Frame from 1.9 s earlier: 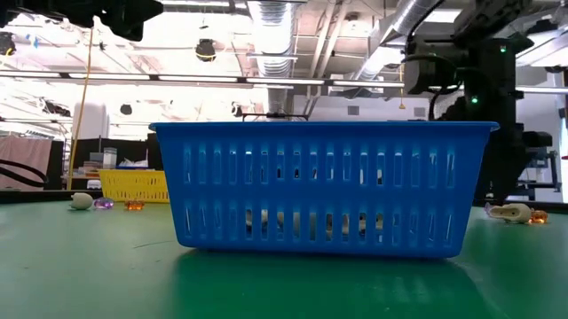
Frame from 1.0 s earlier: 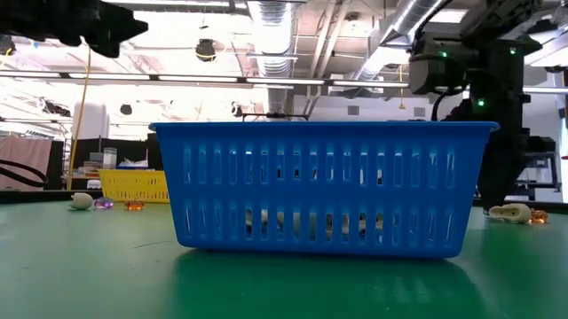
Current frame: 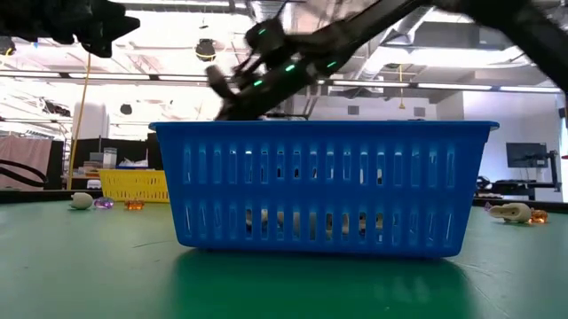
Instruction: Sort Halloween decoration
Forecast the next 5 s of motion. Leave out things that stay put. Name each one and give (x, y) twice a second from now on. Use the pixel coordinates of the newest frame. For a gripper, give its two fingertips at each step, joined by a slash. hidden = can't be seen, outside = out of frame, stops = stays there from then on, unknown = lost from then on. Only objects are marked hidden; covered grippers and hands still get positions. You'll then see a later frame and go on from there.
robot's left gripper: (139, 21)/(126, 11) (140, 26)/(128, 17) (142, 35)/(132, 28) stops
robot's right gripper: (207, 130)/(207, 131) (172, 151)/(176, 154) (197, 122)/(206, 132) (297, 135)/(307, 136) (308, 185)/(327, 184) (306, 191)/(326, 191) (307, 202)/(328, 201) (307, 202)/(328, 201) (311, 201)/(324, 201) (299, 167)/(308, 169) (292, 126)/(301, 129)

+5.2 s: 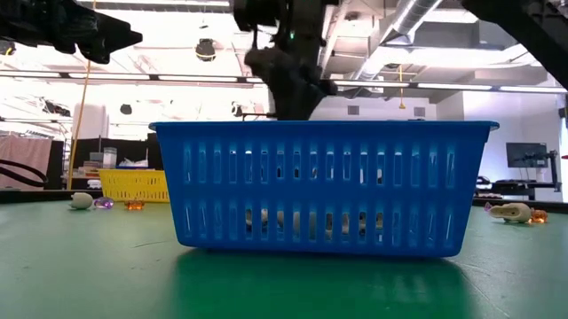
robot's right gripper: (287, 133)/(299, 135) (290, 174)/(306, 175) (291, 196)/(307, 198) (292, 202)/(305, 203) (285, 187)/(293, 189) (248, 113)/(257, 121) (303, 61)/(310, 75) (309, 85)/(322, 100) (264, 125)/(279, 127) (282, 195)/(299, 191) (276, 201)/(294, 198)

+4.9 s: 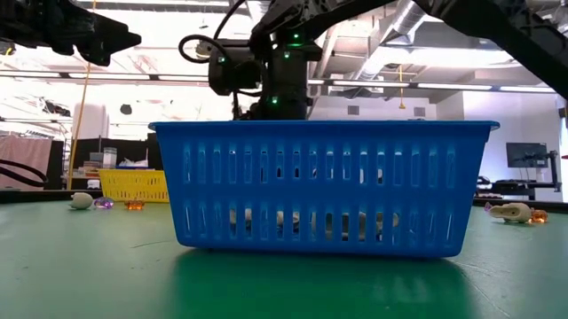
white skull decoration: (512, 213) (512, 213) (512, 213) (512, 213) (512, 213) (512, 213) (512, 213) (512, 213) (501, 204) (447, 158) (392, 113)
robot's right gripper: (278, 201)/(296, 198) (284, 218)/(302, 214) (290, 216)/(300, 213) (324, 152)/(330, 152) (509, 58)/(511, 63) outside outside (506, 151)/(513, 150) (514, 211)/(521, 208) (518, 226)/(525, 223) (443, 182)/(447, 184)

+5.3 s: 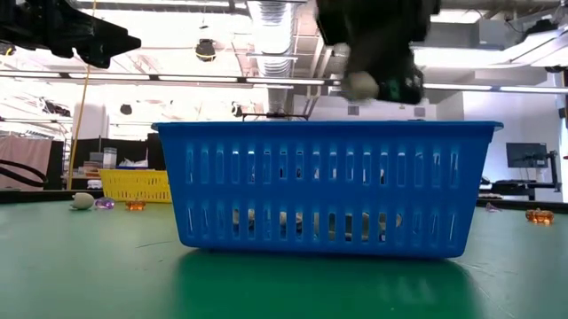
purple gem decoration: hidden hidden hidden hidden hidden hidden hidden (41, 179) (150, 125) (162, 136) hidden
robot's left gripper: (140, 41)/(128, 33) (138, 45)/(125, 38) (122, 54)/(100, 34) outside outside outside outside outside (166, 99)/(166, 99) (163, 129)/(163, 129) (142, 154)/(147, 156)
robot's right gripper: (346, 90)/(350, 101) (333, 93)/(339, 117) (314, 74)/(309, 89) outside outside outside outside outside outside/(361, 5) (365, 27)/(362, 39) (364, 53)/(362, 60)

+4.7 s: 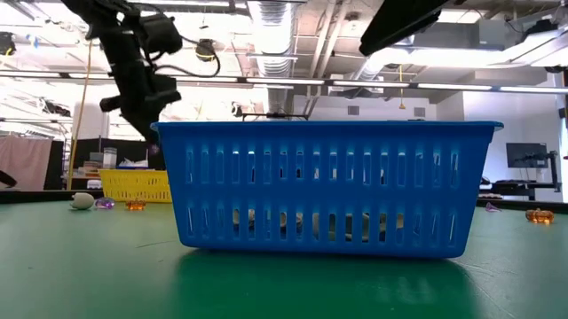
robot's left gripper: (154, 143)/(156, 143) (155, 138)/(161, 137) (124, 122)/(121, 113) (98, 158)/(91, 159) (123, 184)/(123, 185) (231, 161)/(233, 158) (315, 169)/(317, 169) (345, 177)/(346, 177) (328, 184)/(330, 185) (276, 149)/(278, 147) (215, 129)/(215, 127)
robot's right gripper: (368, 43)/(365, 52) (364, 52)/(363, 60) (366, 46)/(368, 59) (369, 45)/(370, 57) (370, 46)/(370, 58) (379, 61)/(378, 69) (435, 108)/(432, 106) (461, 122)/(461, 128) (461, 136)/(463, 141) (420, 130)/(423, 134) (425, 169)/(436, 169)

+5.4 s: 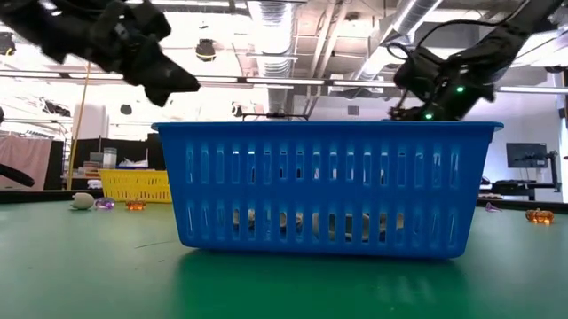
robot's left gripper: (199, 85)/(197, 81) (177, 82)/(174, 78) (173, 92)/(170, 89) (173, 93)/(170, 89) (169, 106)/(167, 103) (169, 106)/(168, 103) (168, 107)/(167, 104) (159, 100)/(157, 98) (149, 103)/(147, 100) (142, 59)/(134, 52) outside
robot's right gripper: (382, 178)/(392, 182) (338, 191)/(344, 191) (333, 203)/(336, 203) (330, 202)/(330, 202) (293, 167)/(293, 167) (233, 105)/(233, 105) (178, 129)/(179, 129) (176, 143)/(179, 144) (238, 108)/(240, 110) (317, 59)/(316, 62) (340, 51)/(337, 54)

